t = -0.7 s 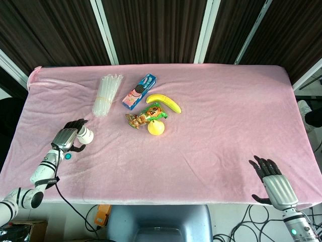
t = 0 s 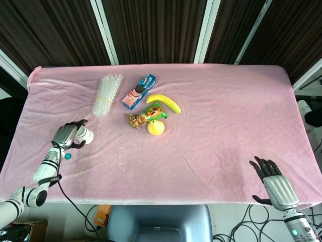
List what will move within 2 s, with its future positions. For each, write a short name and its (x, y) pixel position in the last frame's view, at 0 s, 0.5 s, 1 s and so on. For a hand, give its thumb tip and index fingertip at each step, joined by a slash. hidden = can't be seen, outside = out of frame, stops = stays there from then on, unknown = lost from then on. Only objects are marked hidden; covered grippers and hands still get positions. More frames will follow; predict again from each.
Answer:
white paper cup: (85, 135) (82, 135) (73, 146) (64, 155) (65, 155)
left robot hand: (85, 141)/(88, 121) (83, 138)/(86, 124) (73, 150)/(76, 135) (64, 159)/(66, 142) (65, 159)/(65, 140)

